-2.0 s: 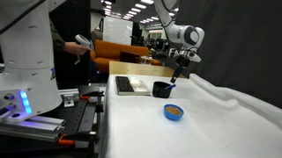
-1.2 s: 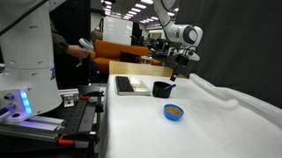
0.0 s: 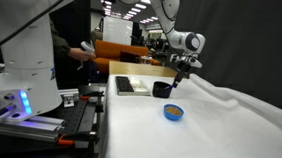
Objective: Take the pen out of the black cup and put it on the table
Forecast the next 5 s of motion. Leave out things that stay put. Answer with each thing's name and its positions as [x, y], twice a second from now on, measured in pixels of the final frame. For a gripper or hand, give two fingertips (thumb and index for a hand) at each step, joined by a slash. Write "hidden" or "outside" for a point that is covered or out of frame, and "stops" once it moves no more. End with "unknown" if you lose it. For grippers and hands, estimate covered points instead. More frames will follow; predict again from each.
hand on the right: [90, 53]/[96, 56] [89, 49]/[94, 53] [88, 46]/[93, 50] [88, 47]/[94, 51] [89, 48]/[94, 52] [87, 48]/[92, 52] [87, 49]/[92, 53] [87, 49]/[92, 53] [87, 49]/[92, 53] [88, 48]/[93, 51] [88, 46]/[94, 49]

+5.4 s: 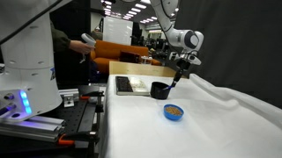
pen with blue cap: [165, 90] [170, 84] [174, 80] [174, 80] [174, 76] [173, 74] [167, 77] [165, 78] [163, 76] [162, 75] [158, 77]
hand on the right: [89, 44]/[95, 47] [88, 37]/[94, 39] [87, 29]/[92, 32] [86, 27]/[92, 28] [85, 25]/[91, 26] [84, 23]/[90, 25] [81, 23]/[87, 25] [81, 22]/[87, 23] [79, 19]/[85, 21] [77, 17]/[82, 19] [76, 18]/[82, 21]
gripper: [173, 87]/[173, 87] [179, 80]/[179, 80] [184, 74]/[184, 74] [183, 74]/[183, 73] [184, 69]/[183, 69] [182, 66]/[182, 66] [177, 71]/[177, 70] [174, 71]/[174, 71] [173, 69]/[173, 69] [171, 68]/[171, 68] [167, 70]/[167, 70]

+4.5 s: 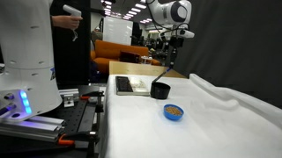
pen with blue cap: [162, 75] [158, 77] [159, 78] [160, 80] [162, 82] [161, 83] [154, 87] [151, 89] [150, 90] [149, 90] [147, 93]
hand on the right: [77, 17]/[82, 18] [76, 18]/[82, 20] [73, 19]/[79, 21] [69, 19]/[75, 22] [66, 20]/[70, 23] [60, 23]/[64, 27] [54, 24]/[59, 28] [52, 26]/[56, 30] [52, 29]/[56, 33] [52, 32]/[56, 37] [54, 36]/[58, 40]
hand on the left: outside outside outside [54, 43]/[53, 48] [56, 45]/[54, 50] [57, 45]/[55, 51] stops
gripper: [171, 68]/[171, 68] [168, 70]/[168, 70] [167, 71]/[167, 71] [170, 73]/[171, 73] [173, 76]/[173, 75] [171, 77]/[172, 77] [164, 82]/[166, 82] [162, 86]/[163, 86] [160, 86]/[162, 86] [156, 88]/[158, 88] [153, 92]/[155, 92]

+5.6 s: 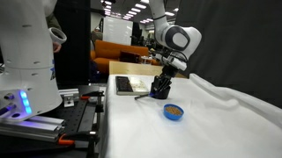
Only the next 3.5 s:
pen with blue cap: [145, 96] [145, 97] [143, 103] stops
hand on the right: [56, 39]/[60, 44] [57, 39]/[61, 48] [58, 39]/[62, 48] [59, 39]/[62, 47] [59, 36]/[62, 42] [58, 30]/[62, 35] [57, 25]/[63, 28] [58, 27]/[64, 31]
gripper: [154, 94]/[156, 94] [154, 96]/[156, 96] [153, 97]/[157, 97] [153, 94]/[161, 95] [156, 93]/[164, 93] stops

